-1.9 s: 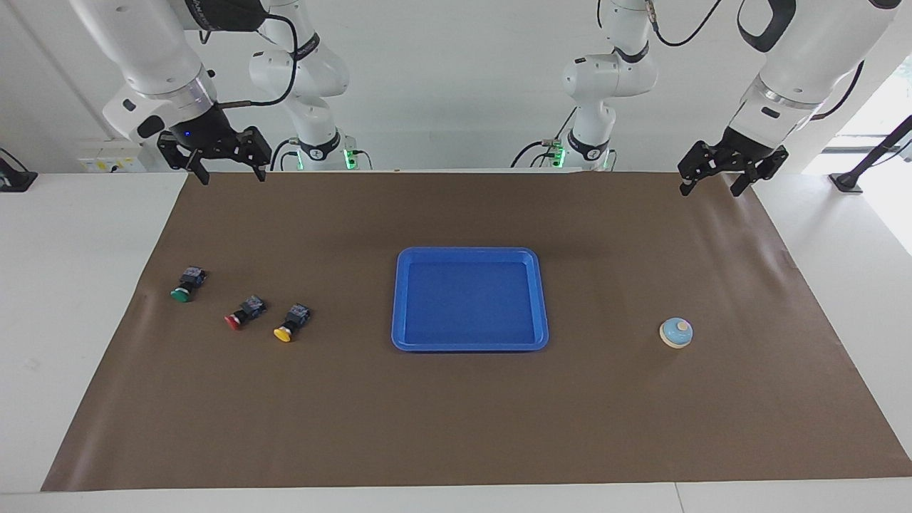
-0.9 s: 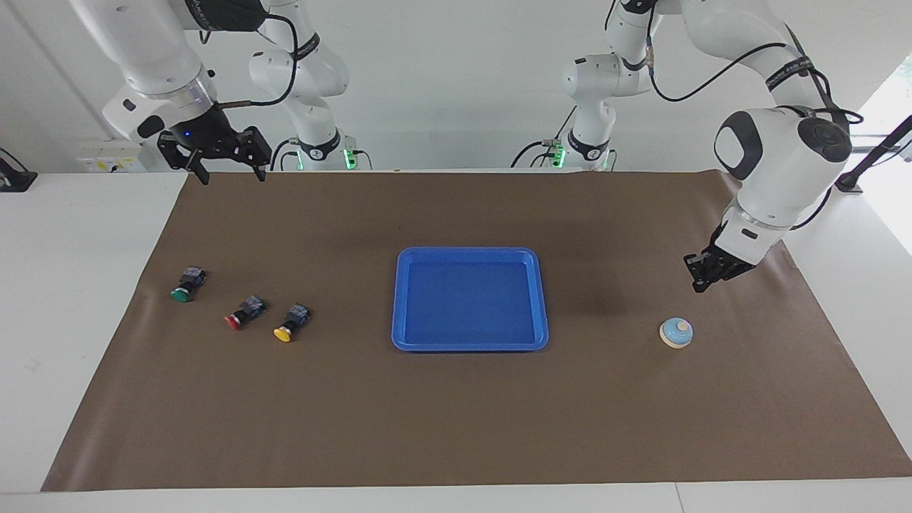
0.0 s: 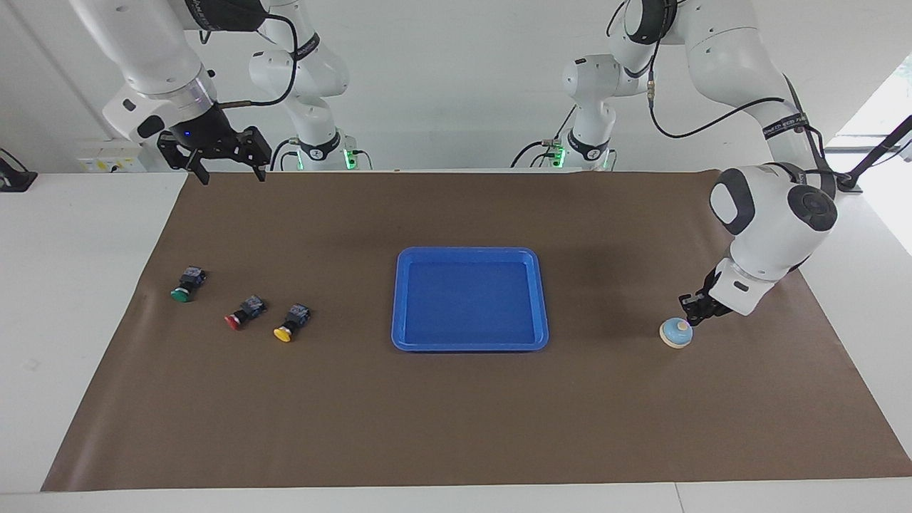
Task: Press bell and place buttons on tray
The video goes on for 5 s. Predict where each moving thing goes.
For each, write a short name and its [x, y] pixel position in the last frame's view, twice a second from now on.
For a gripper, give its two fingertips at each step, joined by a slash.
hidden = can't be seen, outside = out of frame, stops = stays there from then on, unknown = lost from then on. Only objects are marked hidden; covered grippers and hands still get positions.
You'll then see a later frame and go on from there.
robot's left gripper: [697, 321]/[698, 321] [696, 327]/[697, 327] [689, 331]/[689, 331] [689, 330]/[690, 330] [714, 277]/[714, 277] [715, 210]/[737, 208] [709, 191]/[754, 186] [702, 187]/[748, 183] [699, 185]/[744, 181] [691, 183]/[736, 180] [689, 181]/[735, 179]
robot's right gripper: [208, 179]/[260, 176] [208, 179]/[260, 176] [208, 179]/[260, 176] [208, 179]/[260, 176] [208, 179]/[260, 176] [208, 179]/[260, 176] [206, 179]/[259, 177] [205, 179]/[257, 177] [205, 179]/[257, 177] [212, 193]/[263, 191] [243, 220]/[288, 224]

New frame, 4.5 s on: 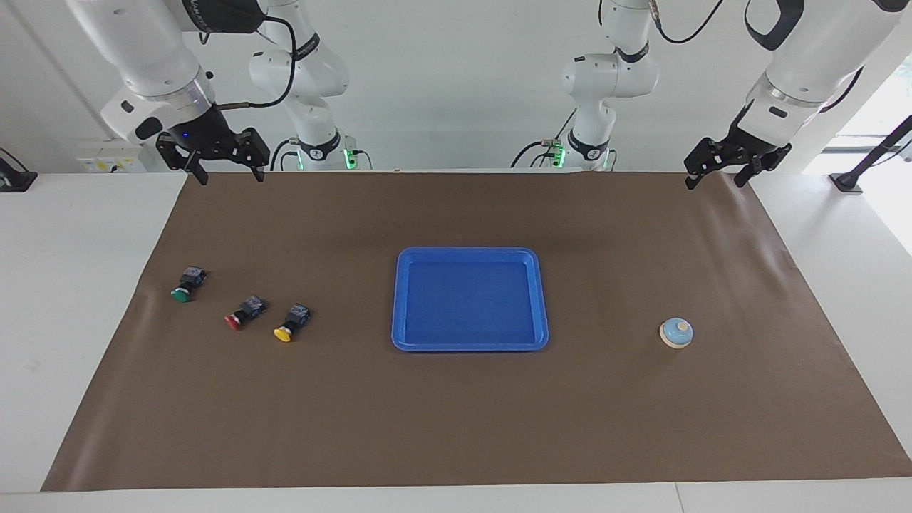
yellow push button: [292, 322] [292, 322] [292, 322] [292, 322] [292, 322] [292, 322] [295, 321] [309, 318] [388, 300] [426, 298] [425, 299]
robot's right gripper: [212, 193]/[263, 191] [243, 220]/[288, 224] [266, 266]/[303, 275] [273, 285]/[308, 294] [273, 305]/[308, 314] [276, 316]/[308, 325] [286, 320]/[302, 325] [303, 314]/[321, 318] [382, 299]/[401, 299] [419, 296]/[437, 295] [416, 300]/[434, 300]

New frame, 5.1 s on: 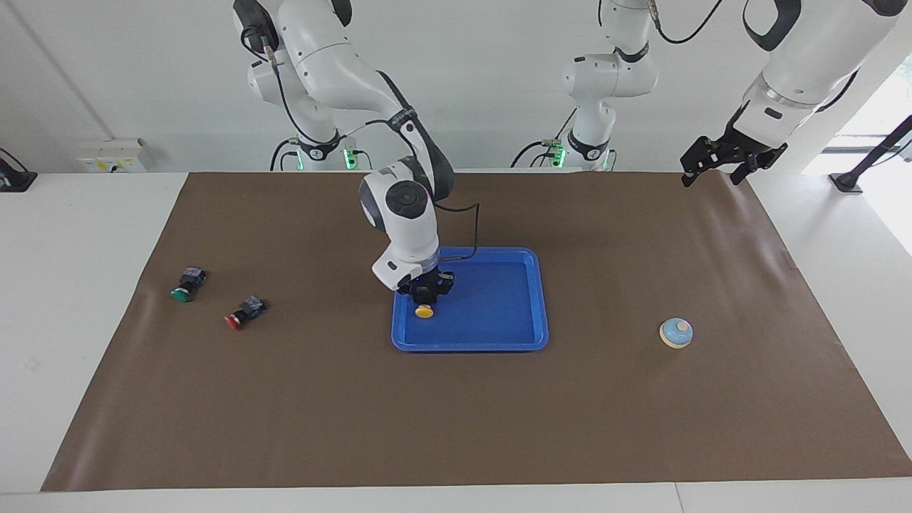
red push button: [245, 312] [245, 312] [245, 312] [245, 312] [245, 312] [245, 312] [245, 312] [245, 312] [280, 308] [362, 291] [437, 281]
robot's right gripper: [416, 300]/[434, 300] [399, 290]/[437, 297] [319, 283]/[359, 296] [230, 289]/[267, 304] [226, 285]/[260, 300] [229, 293]/[261, 307] [231, 299]/[261, 315] [242, 307]/[258, 317] [253, 305]/[267, 311] [350, 286]/[368, 289] [446, 273]/[463, 272]

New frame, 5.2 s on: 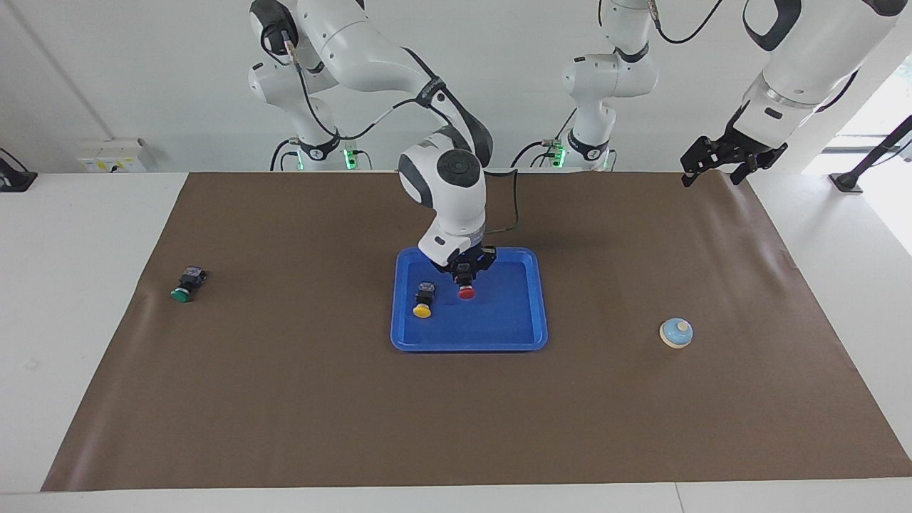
green push button: [188, 284] [188, 284] [188, 284] [188, 284] [188, 284] [188, 284] [188, 284] [188, 284] [188, 284] [191, 286] [253, 286]
robot's right gripper: [456, 280]/[472, 279] [453, 285]/[469, 284] [430, 281]/[468, 283] [309, 285]/[351, 293] [174, 282]/[216, 292] [139, 276]/[177, 286] [153, 274]/[190, 283] [165, 277]/[200, 284] [176, 280]/[201, 285] [182, 284]/[199, 286] [234, 285]/[252, 287]

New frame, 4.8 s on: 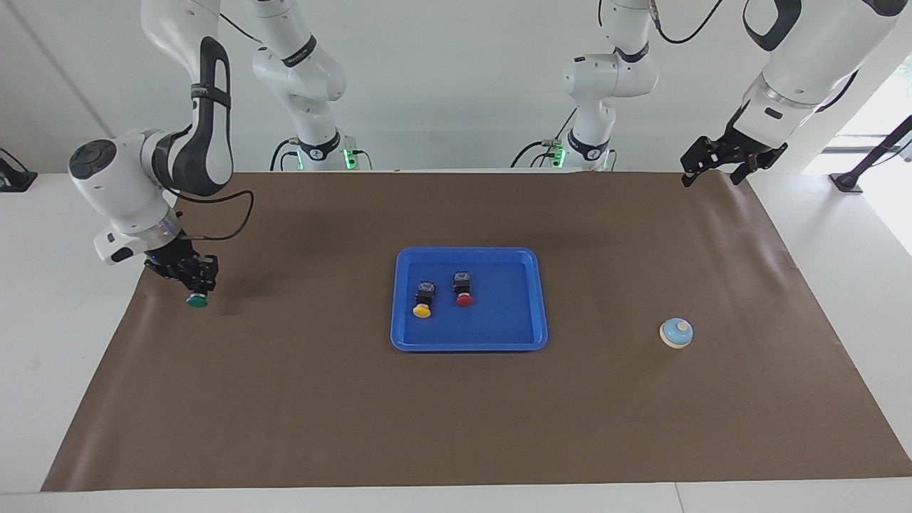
green push button: [198, 289] [309, 282] [387, 265] [472, 271] [491, 281] stops
robot's right gripper: [192, 286]/[210, 287] [311, 277]/[329, 280] [410, 251]/[428, 255] [469, 264]/[486, 269] [486, 281]/[503, 284] [488, 277]/[506, 280] [438, 275]/[477, 286] [340, 261]/[385, 269] [252, 246]/[302, 248] [218, 188]/[269, 189] [200, 182]/[250, 185]

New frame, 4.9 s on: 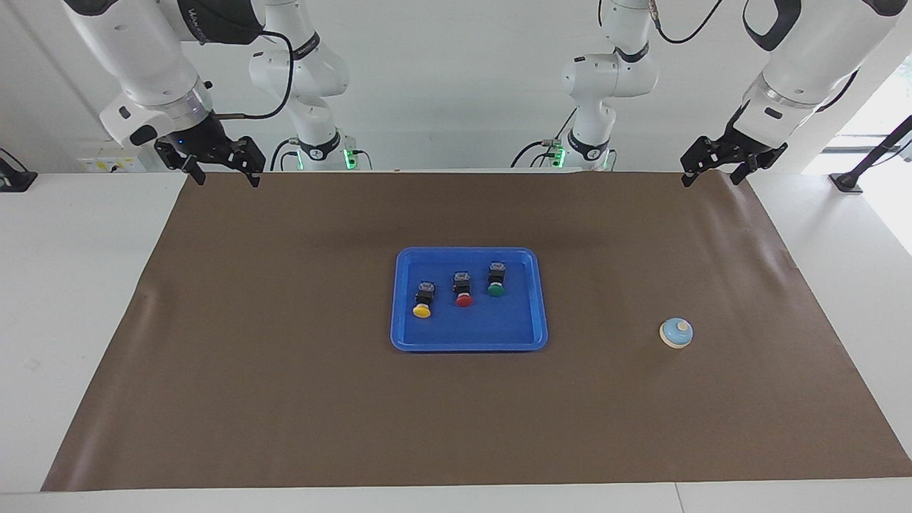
robot's left gripper: [691, 181]/[736, 178] [691, 181]/[736, 178] [691, 192]/[728, 189] [718, 263]/[718, 263] [715, 318]/[715, 318] [709, 329]/[709, 329] [697, 328]/[697, 328] [692, 329]/[692, 329] [691, 330]/[692, 330] [714, 294]/[719, 293] [717, 216]/[757, 210]

